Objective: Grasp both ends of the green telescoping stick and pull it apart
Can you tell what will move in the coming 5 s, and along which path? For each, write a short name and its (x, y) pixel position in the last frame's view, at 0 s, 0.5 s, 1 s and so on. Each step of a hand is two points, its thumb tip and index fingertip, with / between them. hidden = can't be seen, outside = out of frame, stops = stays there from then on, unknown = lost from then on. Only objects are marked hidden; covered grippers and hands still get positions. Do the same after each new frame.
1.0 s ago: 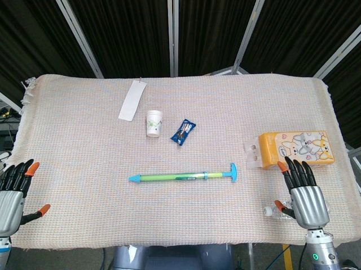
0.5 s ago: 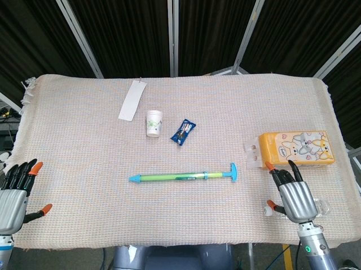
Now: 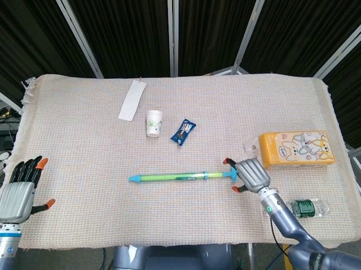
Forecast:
left robot hand: (55, 200)/(47, 159) (56, 198)/(50, 157) (57, 198)/(52, 158) (57, 199)/(52, 158) (73, 195)/(72, 159) (111, 190)/(116, 164) (141, 193)/(148, 171) (151, 193)/(157, 175) (155, 193)/(158, 179) (154, 189)/(156, 179) (146, 185)/(146, 175)
right robot hand: (232, 187)/(223, 163) (218, 177)/(215, 165) (217, 178)/(215, 169) (220, 176)/(218, 169) (221, 179)/(219, 172) (222, 182)/(220, 175) (223, 181)/(222, 174) (224, 180)/(223, 173) (225, 179)/(224, 172) (226, 178)/(225, 171) (228, 175)/(227, 169)

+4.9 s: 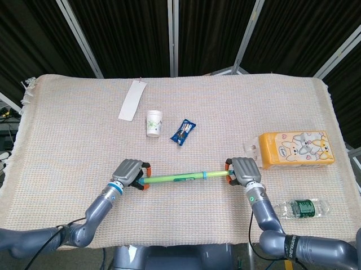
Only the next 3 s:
green and blue telescoping stick: (186, 177) (181, 172) (179, 167) (177, 163) (176, 161) (178, 162) (177, 165)
left robot hand: (148, 186)/(149, 176) (134, 181)/(134, 171) (120, 176)/(119, 167) (108, 173)/(107, 164) (103, 171)/(102, 162) (99, 169)/(102, 156) (95, 165)/(97, 138)
right robot hand: (227, 176)/(226, 170) (232, 173)/(232, 167) (240, 167)/(240, 161) (247, 162)/(247, 156) (250, 159)/(250, 153) (251, 161)/(251, 144) (251, 168)/(252, 136)

